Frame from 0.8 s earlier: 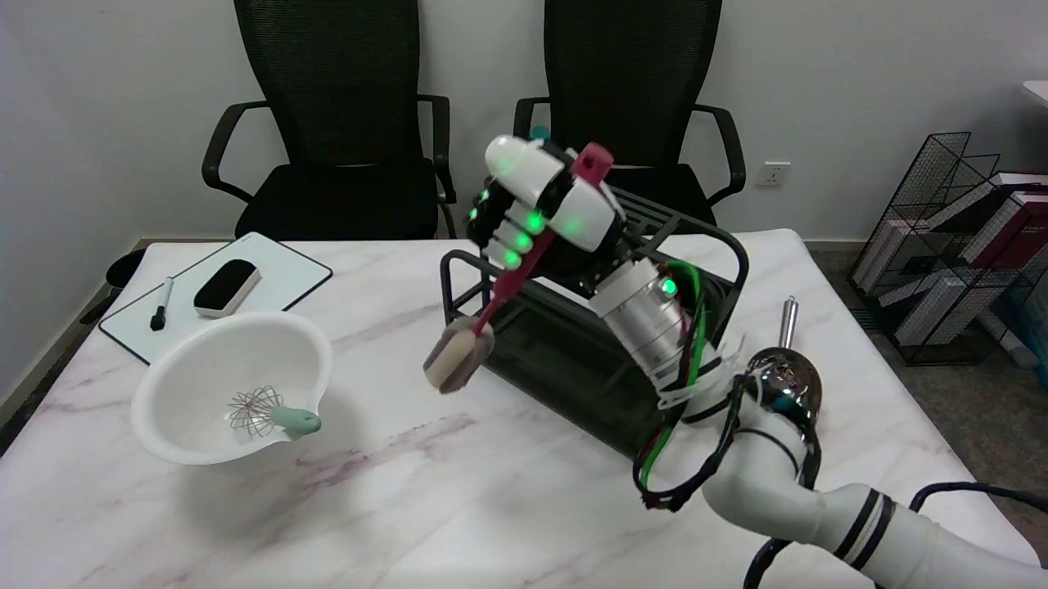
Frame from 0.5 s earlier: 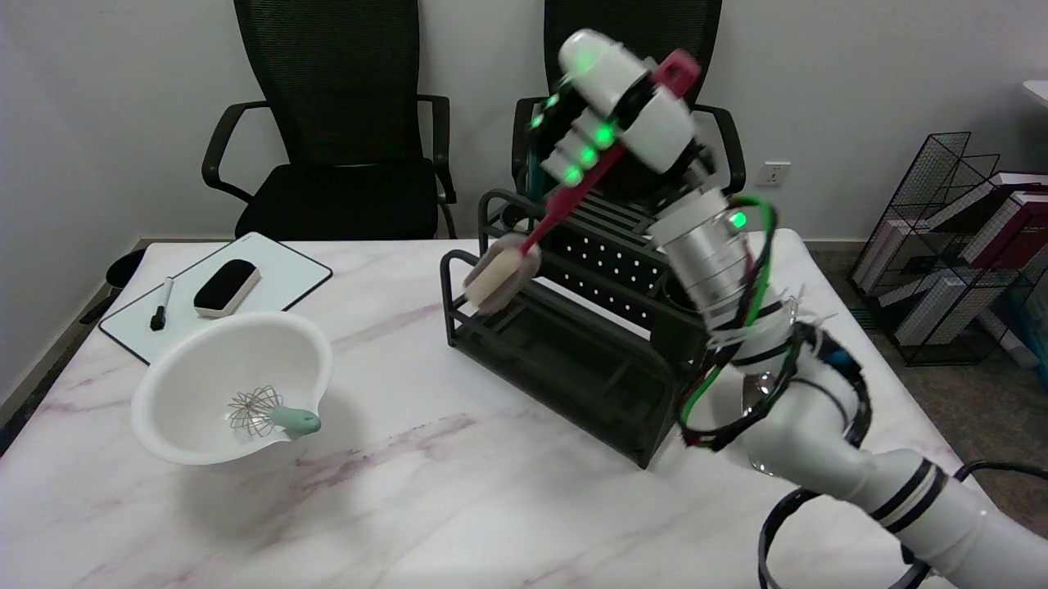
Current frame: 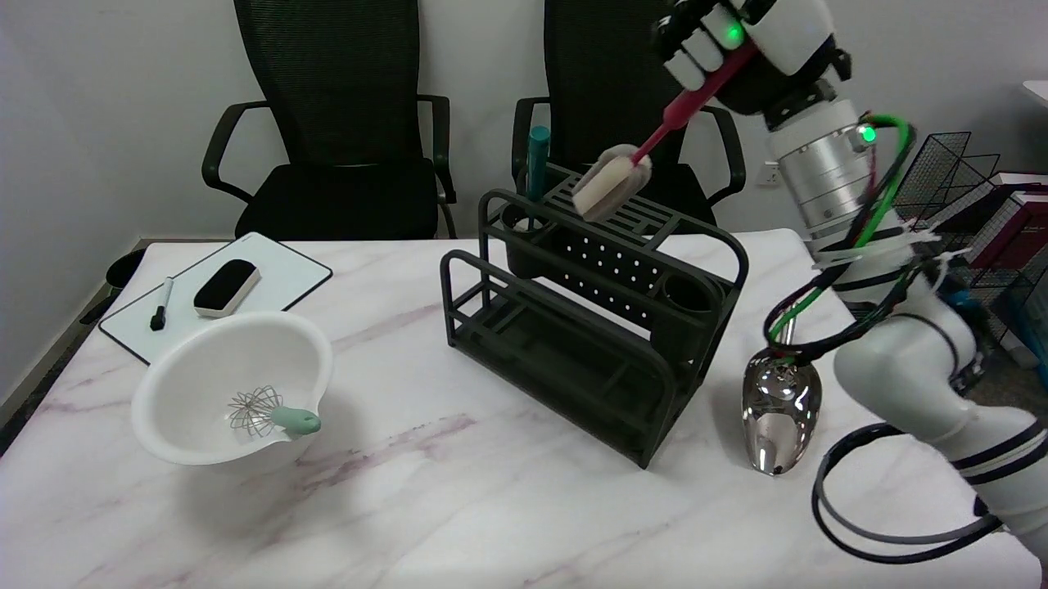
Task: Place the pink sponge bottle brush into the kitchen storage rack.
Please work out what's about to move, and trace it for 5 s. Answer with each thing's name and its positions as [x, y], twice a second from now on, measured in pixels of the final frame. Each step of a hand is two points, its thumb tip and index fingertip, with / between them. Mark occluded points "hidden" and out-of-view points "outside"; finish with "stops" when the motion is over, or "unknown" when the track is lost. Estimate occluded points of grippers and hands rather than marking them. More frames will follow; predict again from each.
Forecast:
pink sponge bottle brush: [686, 108] [720, 101] [741, 102] [744, 116] [750, 131] [763, 151] [771, 173] [763, 186] [753, 196] [743, 205] [737, 216]
five-fingered robot hand: [714, 0]/[737, 26] [730, 0]/[759, 18] [735, 1]/[770, 24] [721, 2]/[763, 50] [717, 14]/[761, 76] [732, 44]/[771, 104] [743, 69]/[782, 128] [734, 83]/[774, 139] [723, 94]/[762, 150] [711, 105]/[752, 160] [704, 118]/[742, 172]

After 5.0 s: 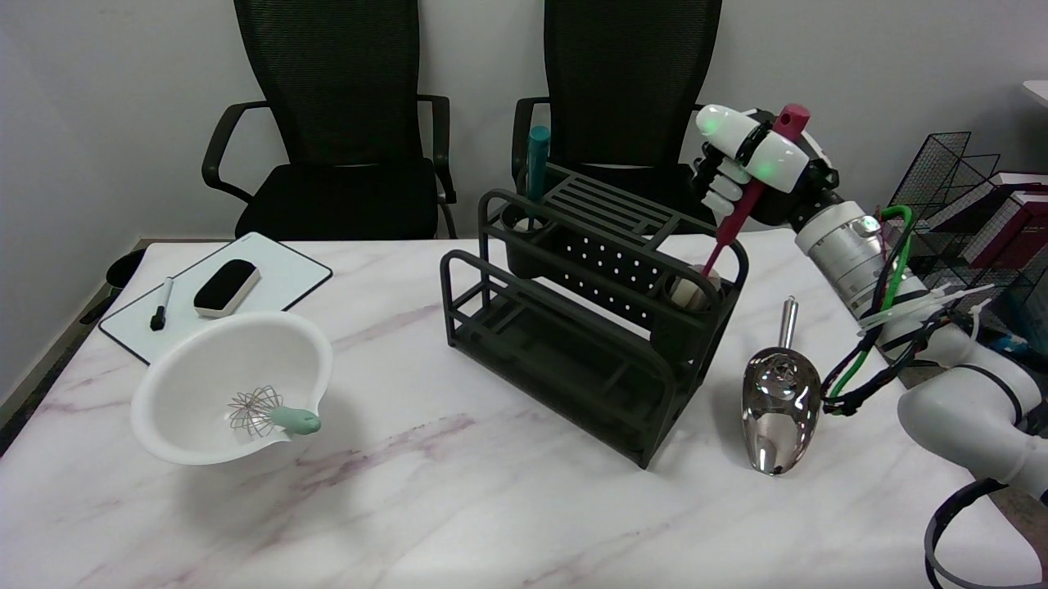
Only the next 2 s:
pink sponge bottle brush: [737, 216] [734, 221] [728, 245] [741, 259] [757, 272]
five-fingered robot hand: [704, 118]/[742, 172] [702, 121]/[730, 175] [681, 133]/[691, 96] [696, 121]/[725, 63] [791, 131]/[823, 77]

